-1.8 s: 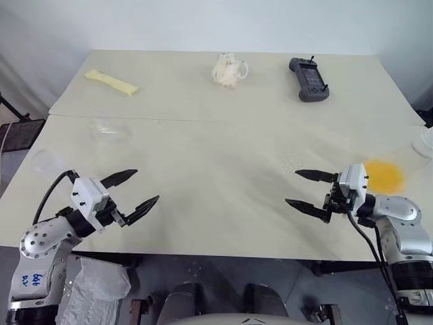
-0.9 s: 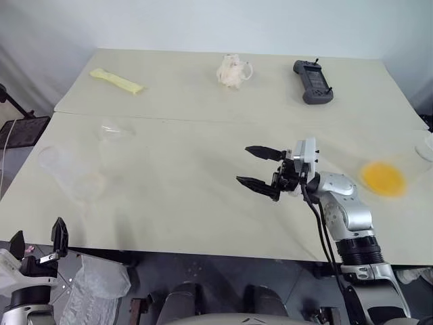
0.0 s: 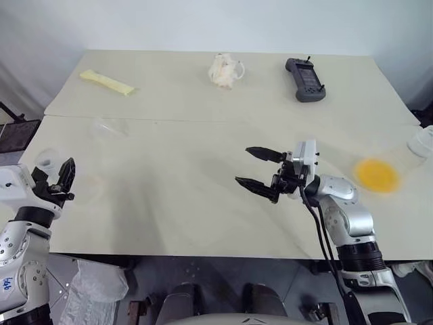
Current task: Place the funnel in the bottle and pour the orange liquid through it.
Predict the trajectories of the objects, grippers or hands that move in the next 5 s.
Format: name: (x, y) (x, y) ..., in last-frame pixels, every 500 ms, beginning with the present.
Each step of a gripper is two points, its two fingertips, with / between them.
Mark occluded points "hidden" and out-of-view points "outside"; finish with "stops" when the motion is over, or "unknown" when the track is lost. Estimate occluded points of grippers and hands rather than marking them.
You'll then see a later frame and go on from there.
small translucent conical flask: (70, 177) (136, 171) (201, 165) (239, 161) (236, 161) (232, 160) (233, 160) (236, 160) stops
clear plastic funnel: (110, 128) (117, 135) (125, 143) (125, 148) (119, 149) (113, 150) (114, 149) (119, 148) (117, 148) (141, 134) (195, 120)
left gripper: (35, 167)/(72, 158) (116, 155)/(143, 156) (198, 143)/(214, 155) (235, 136)/(248, 159) (178, 147)/(197, 165) (120, 157)/(146, 172) (77, 177)/(108, 184) (83, 179)/(111, 178) (116, 147)/(134, 147) (145, 131)/(151, 132) (195, 119)/(197, 122)
right gripper: (245, 149)/(235, 177) (269, 156)/(253, 183) (292, 163)/(272, 188) (304, 165)/(281, 190) (290, 158)/(271, 185) (276, 151)/(260, 179) (266, 144)/(253, 174) (266, 140)/(252, 172) (270, 143)/(256, 175) (284, 146)/(266, 178) (308, 152)/(283, 179)

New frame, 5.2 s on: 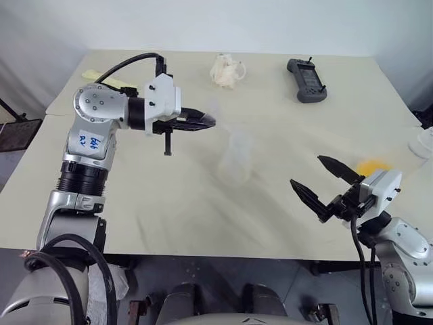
clear plastic funnel: (216, 118) (228, 125) (237, 131) (244, 132) (240, 133) stops
large clear bottle for orange liquid: (395, 162) (401, 165) (400, 165) (398, 164) (398, 164) (396, 162) (394, 160) (378, 154) (317, 127) (294, 135) (290, 142)
left gripper: (214, 119)/(216, 123) (224, 124)/(226, 128) (242, 112)/(235, 154) (212, 109)/(219, 146) (188, 123)/(199, 152) (187, 129)/(199, 159) (186, 135)/(200, 167) (185, 133)/(199, 164) (183, 125)/(199, 157) stops
right gripper: (317, 156)/(290, 179) (315, 156)/(287, 179) (315, 158)/(286, 180) (359, 159)/(323, 174) (432, 184)/(412, 186) (432, 153)/(408, 153) (432, 123)/(405, 119) (417, 114)/(388, 114) (343, 86)/(315, 98) (312, 94)/(288, 109) (306, 104)/(285, 116)

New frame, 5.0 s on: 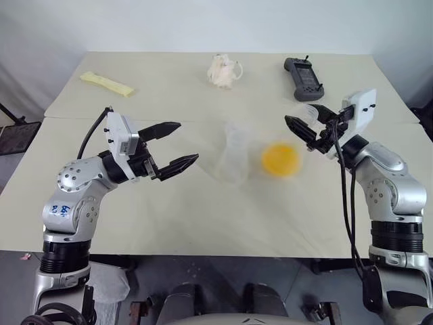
large clear bottle for orange liquid: (290, 142) (292, 144) (294, 145) (294, 129) (289, 108) (285, 88) (283, 75) (281, 72) (280, 69) stops
left gripper: (181, 124)/(199, 155) (181, 124)/(199, 154) (181, 124)/(199, 154) (181, 123)/(200, 154) (184, 124)/(202, 154) (187, 125)/(205, 155) (190, 127)/(207, 156) (192, 126)/(209, 155) (192, 124)/(211, 153) stops
right gripper: (306, 104)/(285, 116) (308, 107)/(283, 121) (310, 113)/(284, 122) (300, 110)/(273, 118) (279, 110)/(265, 103) (259, 110)/(257, 87) (246, 109)/(251, 77) (245, 109)/(248, 76) (244, 108)/(245, 75) (243, 110)/(242, 78) (243, 110)/(242, 78)

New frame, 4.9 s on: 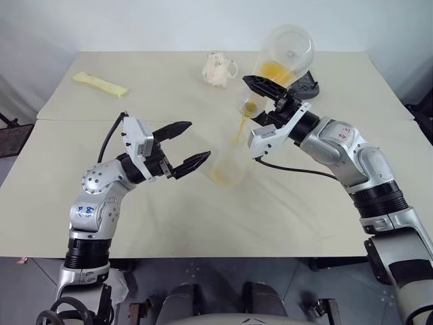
large clear bottle for orange liquid: (278, 68) (277, 68) (279, 66) (281, 65) (282, 63) (281, 62) (282, 60) stops

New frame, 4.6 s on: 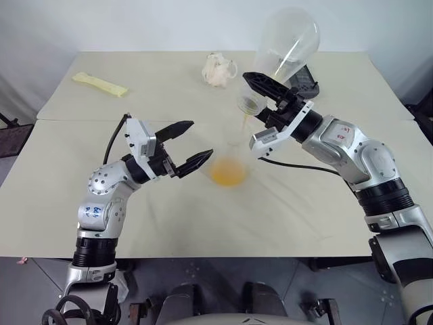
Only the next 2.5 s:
large clear bottle for orange liquid: (281, 57) (281, 58) (280, 59) (271, 70) (340, 105) (357, 140)
right gripper: (245, 107)/(242, 74) (244, 107)/(242, 74) (243, 107)/(241, 74) (239, 111)/(241, 72) (357, 70)/(328, 79) (381, 108)/(350, 110)

